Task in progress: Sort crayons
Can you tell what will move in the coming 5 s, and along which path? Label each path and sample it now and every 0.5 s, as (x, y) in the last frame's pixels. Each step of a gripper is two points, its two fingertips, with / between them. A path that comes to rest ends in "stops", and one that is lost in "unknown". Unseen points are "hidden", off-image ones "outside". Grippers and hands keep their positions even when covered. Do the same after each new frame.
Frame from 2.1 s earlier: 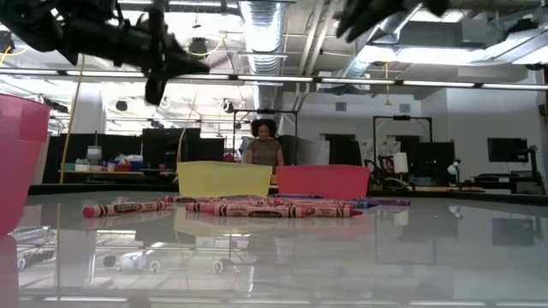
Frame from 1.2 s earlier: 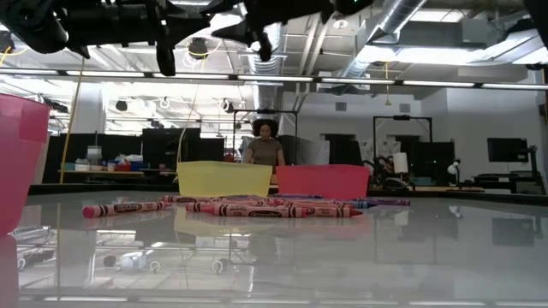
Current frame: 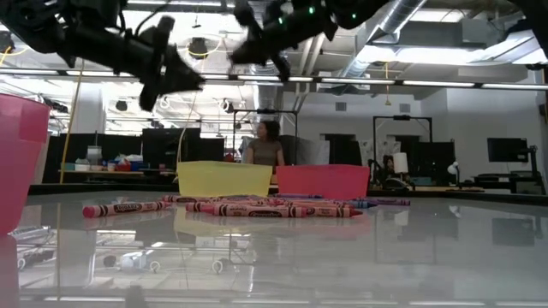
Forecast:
purple crayon: (231, 66) (240, 119) hidden hidden hidden hidden hidden hidden hidden hidden hidden
robot's left gripper: (203, 91)/(206, 85) (188, 122)/(195, 112) (186, 126)/(193, 115) (186, 126)/(193, 115) (183, 130)/(190, 119) (181, 132)/(187, 123) (180, 134)/(185, 127) stops
robot's right gripper: (232, 57)/(232, 57) (238, 121)/(239, 122) (237, 133)/(243, 138) (272, 120)/(277, 123) (282, 150)/(287, 149) (288, 165)/(288, 165) (287, 179)/(287, 179) (293, 187)/(293, 187) (297, 198)/(297, 198) (288, 167)/(288, 167) (302, 183)/(302, 183)

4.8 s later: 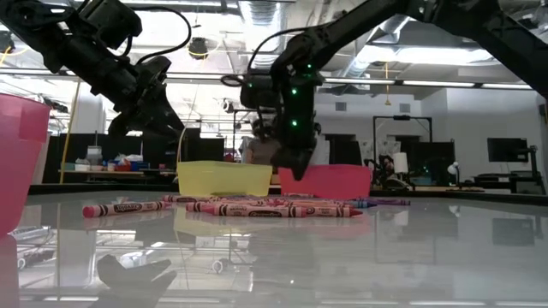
purple crayon: (387, 202) (387, 202) (387, 202) (387, 202) (387, 202) (387, 202) (386, 202) (385, 202) (321, 162) (251, 131) (235, 137)
robot's right gripper: (300, 178)/(300, 178) (300, 192)/(300, 192) (287, 188)/(287, 188) (286, 123)/(286, 123) (358, 110)/(358, 110) (369, 164)/(385, 166) (372, 207)/(390, 205) (381, 214)/(382, 214) (320, 154)/(320, 154) (243, 129)/(243, 129) (237, 143)/(237, 143)

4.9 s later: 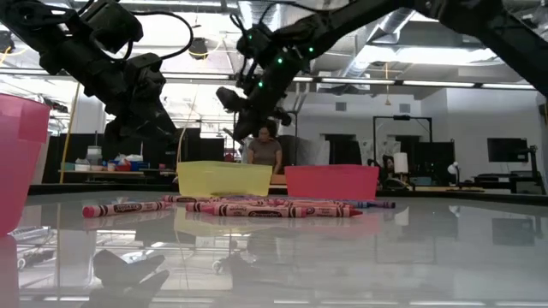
purple crayon: (372, 204) (372, 204) (372, 204) (372, 204) (372, 204) (372, 204) (372, 204) (372, 204) (372, 204) (372, 204) (363, 198)
robot's right gripper: (235, 135)/(235, 135) (241, 153)/(245, 153) (251, 131)/(256, 132) (321, 95)/(324, 97) (346, 126)/(350, 128) (363, 173)/(367, 174) (366, 183)/(369, 184) (370, 194)/(373, 194) (361, 205)/(364, 205) (367, 219)/(369, 219) (354, 194)/(355, 194)

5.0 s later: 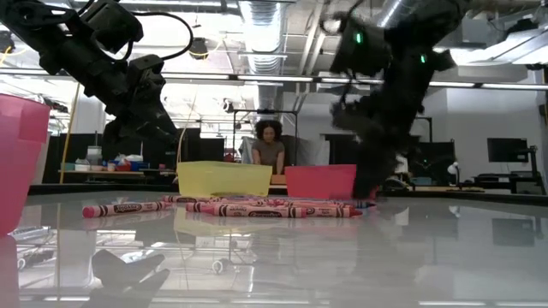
purple crayon: (363, 198) (280, 131) (234, 130) hidden hidden hidden hidden hidden hidden hidden hidden
robot's right gripper: (354, 194)/(355, 194) (276, 116)/(276, 116) (222, 122)/(222, 122) (233, 138)/(236, 140) (244, 110)/(248, 112) (287, 112)/(290, 114) (302, 155)/(304, 156) (319, 185)/(319, 184) (321, 198)/(321, 197) (328, 209)/(328, 208) (333, 211)/(333, 211)

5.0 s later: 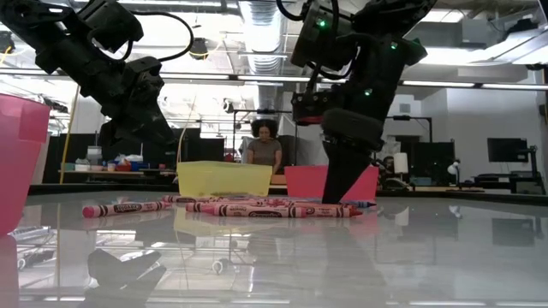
red crayon: (324, 205) (292, 175) (235, 118) (159, 70) hidden hidden hidden hidden hidden hidden hidden
robot's left gripper: (166, 147)/(172, 137) (166, 146)/(172, 137) (165, 145)/(171, 135) (164, 145)/(168, 134) (157, 147)/(161, 136) (155, 147)/(159, 135) (154, 147)/(158, 135) (154, 147)/(158, 135) (155, 148)/(159, 136) (153, 150)/(156, 139) (151, 151)/(154, 141)
robot's right gripper: (333, 211)/(333, 211) (300, 174)/(300, 174) (236, 114)/(237, 114) (176, 56)/(177, 56) outside outside outside outside (149, 72)/(151, 78) (147, 105)/(147, 106) (141, 156)/(138, 154)

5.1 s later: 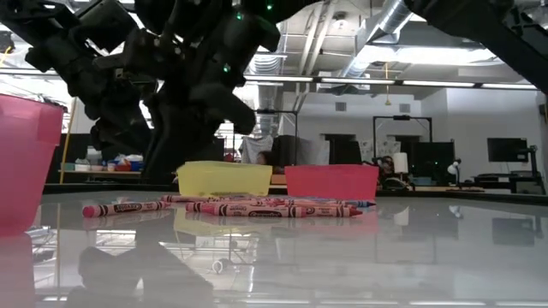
pink crayon: (126, 209) (126, 209) (132, 209) (147, 207) (170, 189) (204, 148) hidden hidden hidden hidden hidden
robot's right gripper: (142, 163)/(139, 161) (144, 165)/(136, 162) (149, 205)/(141, 201) (162, 207)/(162, 207) (186, 191)/(186, 191) (223, 126)/(223, 126) (292, 120)/(292, 120) (330, 161)/(330, 161) (329, 170)/(333, 169) (300, 96)/(304, 100) (289, 51)/(293, 59)

